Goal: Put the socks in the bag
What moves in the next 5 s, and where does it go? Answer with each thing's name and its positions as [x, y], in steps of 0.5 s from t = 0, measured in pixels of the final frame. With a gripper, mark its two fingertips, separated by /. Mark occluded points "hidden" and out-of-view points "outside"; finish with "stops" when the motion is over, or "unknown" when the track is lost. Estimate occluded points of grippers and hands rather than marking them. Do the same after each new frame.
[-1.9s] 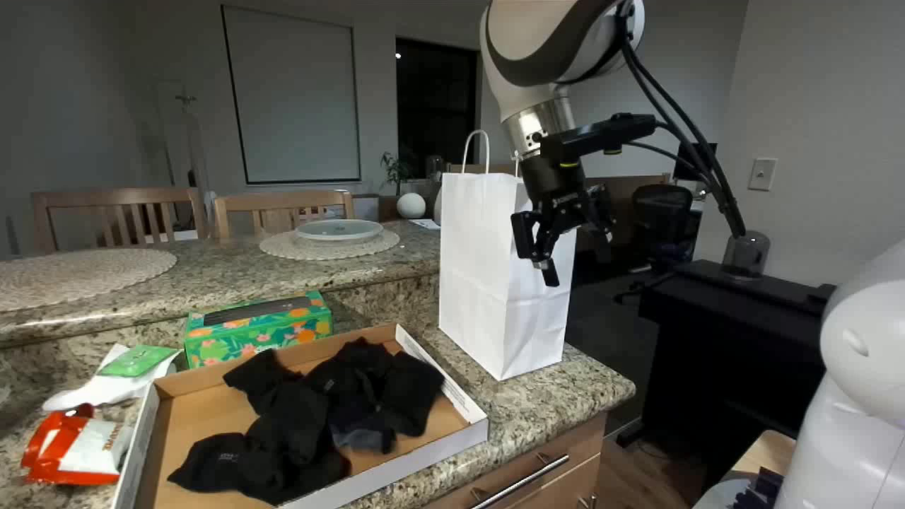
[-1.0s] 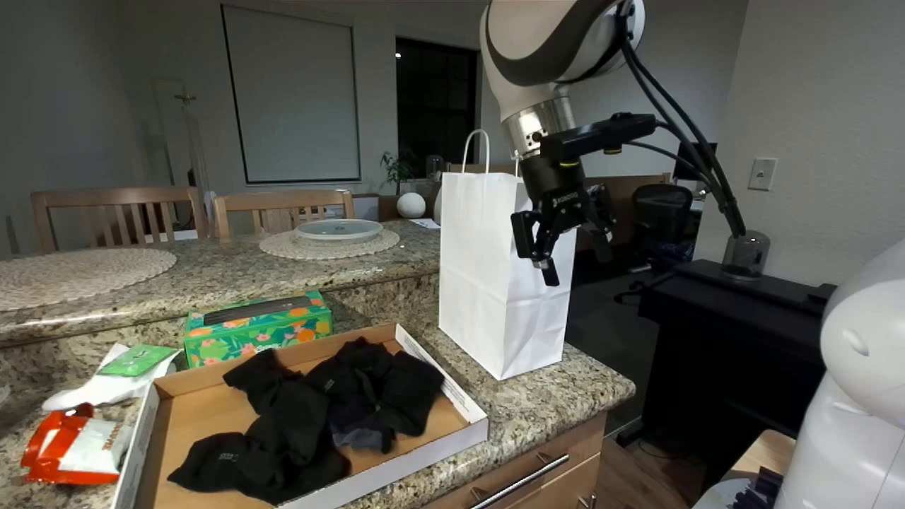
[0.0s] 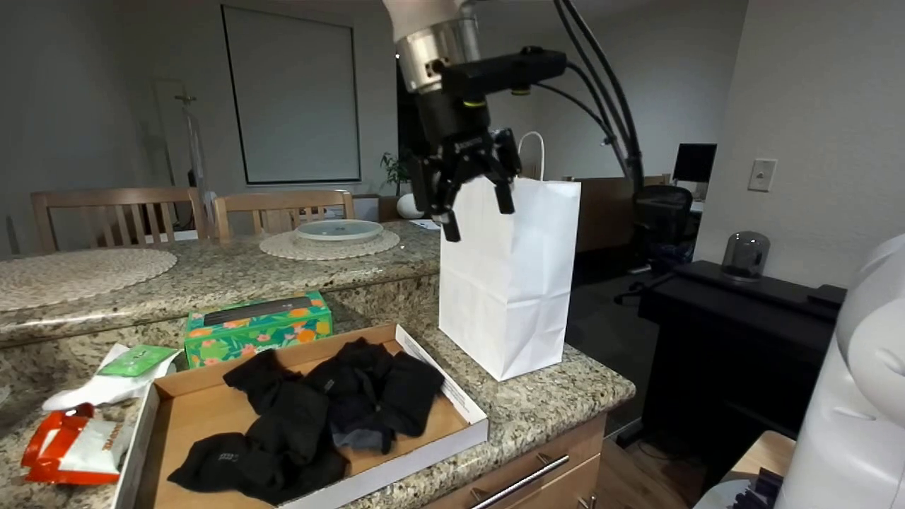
large bundle of black socks: [276, 447] [276, 447] [276, 447] [276, 447] [276, 447] [299, 456] [298, 447] [295, 416] [313, 313] [331, 210] [408, 136]
gripper: [509, 214]/[460, 240] [411, 190]/[360, 215] [349, 286]/[293, 318] [333, 291]/[276, 324] [317, 390]/[257, 433] [367, 438]/[329, 475] [348, 446]/[334, 459] [316, 407]/[310, 412] [289, 350]/[283, 354] [329, 199]/[324, 201] [417, 118]/[413, 119]

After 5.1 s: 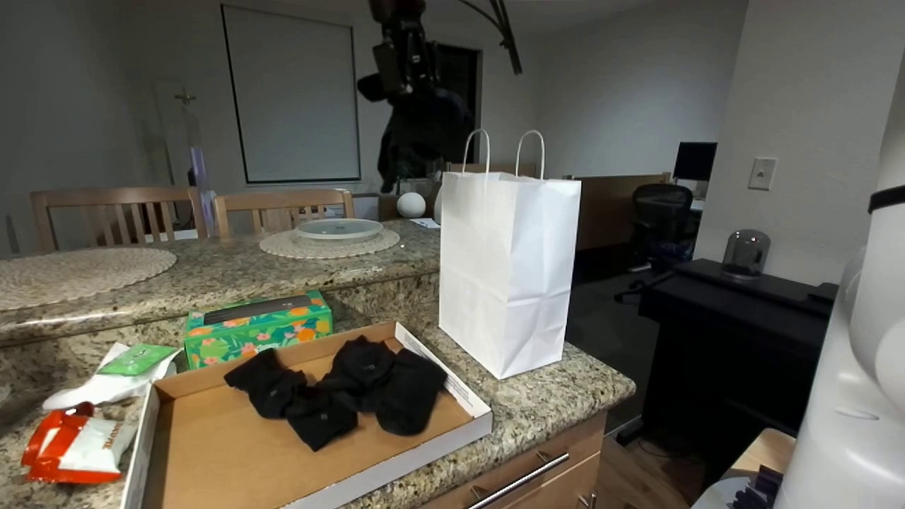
large bundle of black socks: [420, 127] [484, 115] [511, 86] [500, 106] [495, 153] hidden hidden hidden hidden hidden hidden
gripper: [429, 113]/[425, 114] [492, 105]/[490, 106] [519, 77]/[517, 78] [507, 95]/[505, 96] [503, 114]/[500, 117] [508, 105]/[499, 112] [454, 83]/[444, 92] [372, 154]/[361, 168] [346, 321]/[313, 343] [311, 411]/[254, 436] [285, 412]/[245, 422]

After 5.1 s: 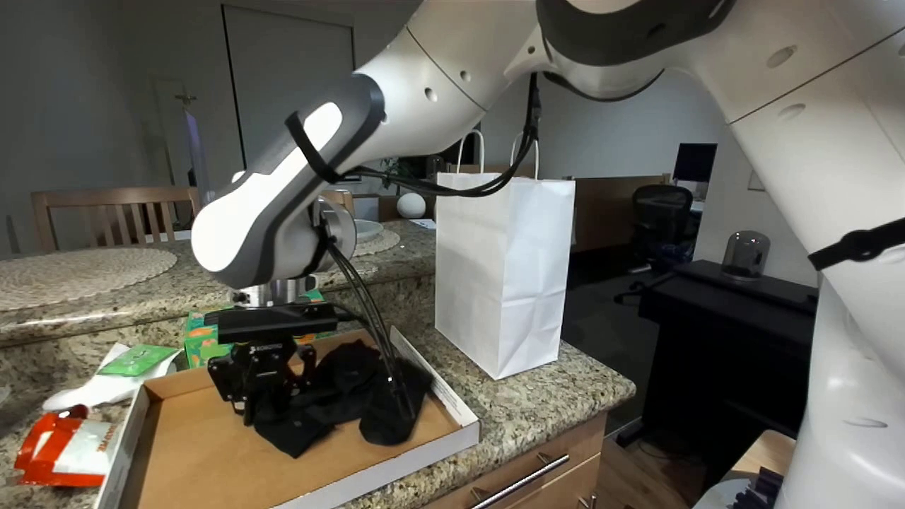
pair of black socks: [280, 414] [279, 417] [276, 401] [287, 252] [345, 105] [447, 74] [506, 110] [517, 156] hidden hidden hidden
shallow cardboard tray: [283, 431] [294, 430] [304, 428] stops
gripper: [282, 414]/[249, 422] [274, 420]/[267, 422] [283, 377]/[276, 379] [285, 224]/[277, 226] [355, 77]/[348, 78] [473, 36]/[468, 36] [534, 94]/[530, 94] [525, 139]/[523, 140] [502, 128]/[495, 130] [507, 92]/[478, 101] [442, 69]/[399, 79]

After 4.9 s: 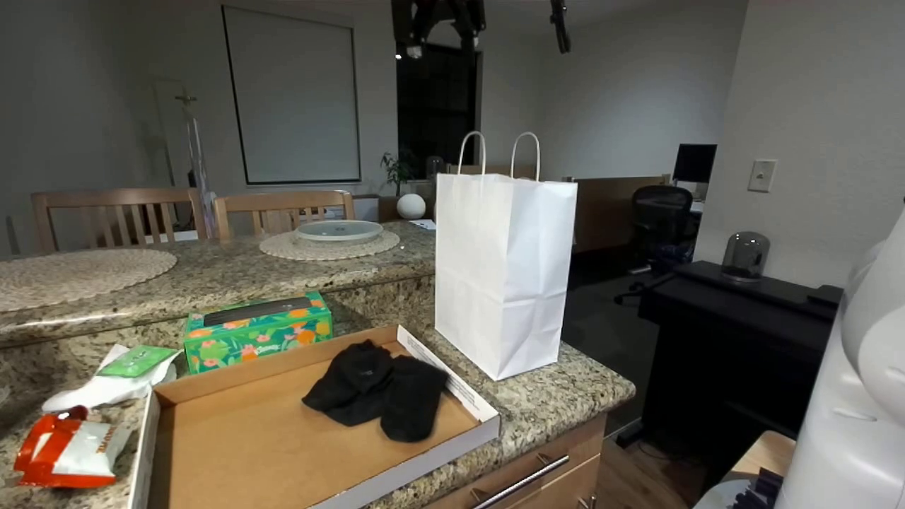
crumpled black sock: [355, 369] [355, 369] [355, 369] [355, 369] [355, 369] [355, 369] [352, 375] [349, 382] [343, 345] [339, 293] [378, 171]
gripper: [468, 66]/[426, 76] [370, 112]/[324, 125] [328, 240]/[276, 258] [328, 322]/[269, 343] [346, 316]/[291, 332] [370, 351]/[317, 362] [373, 378]/[331, 388] [362, 381]/[345, 386] [365, 373]/[358, 375] [351, 284]/[343, 286] [396, 158]/[389, 158]

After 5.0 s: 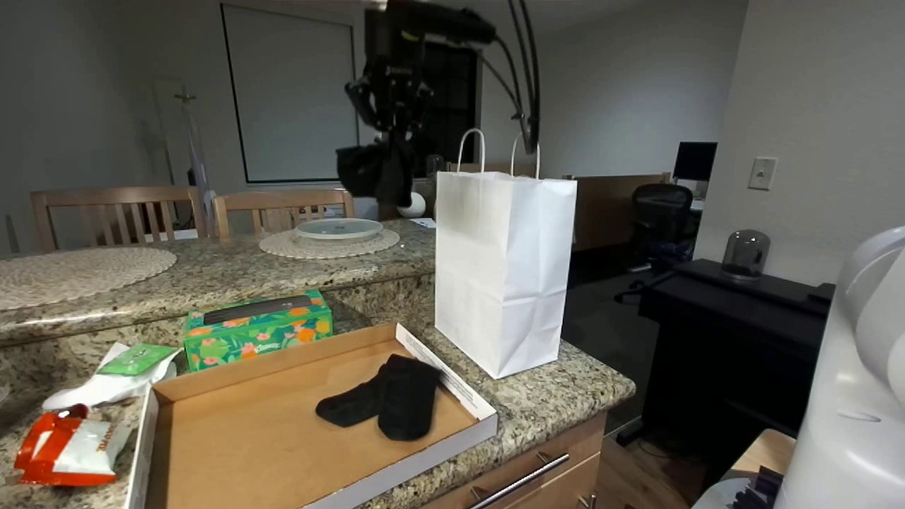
crumpled black sock: [378, 171] [458, 49] [522, 45] [503, 100] hidden hidden hidden hidden hidden hidden hidden
gripper: [396, 158]/[389, 158] [481, 29]/[475, 28] [538, 36]/[533, 35] [513, 98]/[508, 97] [516, 117]/[509, 117] [528, 103]/[508, 102] [484, 73]/[458, 70] [408, 116]/[379, 116] [382, 234]/[334, 239] [375, 323]/[321, 329] [385, 362]/[329, 367]

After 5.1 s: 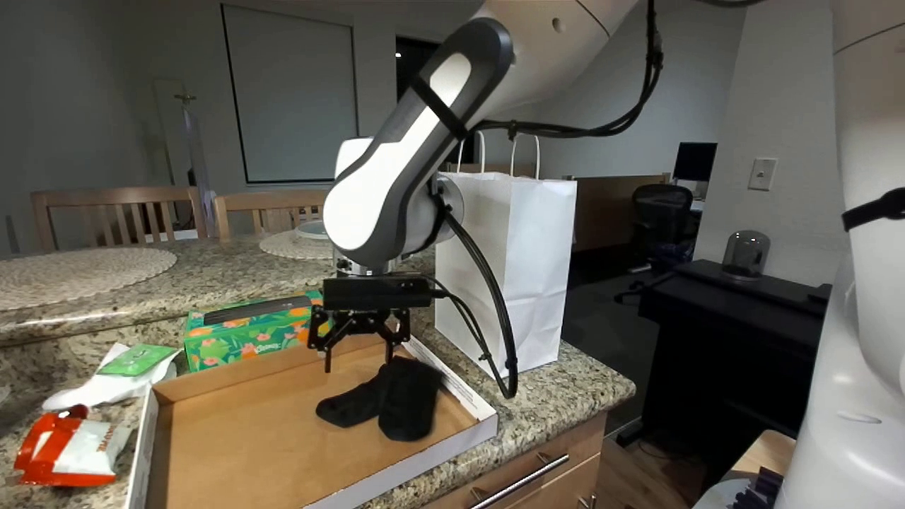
thin black ankle sock: [359, 399] [364, 399] [369, 398] [366, 384] [362, 328] [385, 190] [437, 77] [483, 81] [508, 149] hidden hidden
folded black sock: [407, 399] [418, 405] [427, 410] stops
gripper: [386, 365]/[331, 370] [409, 386]/[355, 394] [398, 395]/[368, 401] [375, 385]/[371, 386] [357, 319]/[352, 320] [380, 179]/[375, 180] [438, 43]/[434, 42] [502, 56]/[499, 55] [520, 114]/[517, 114] [516, 114]/[500, 112] [478, 59]/[448, 49]

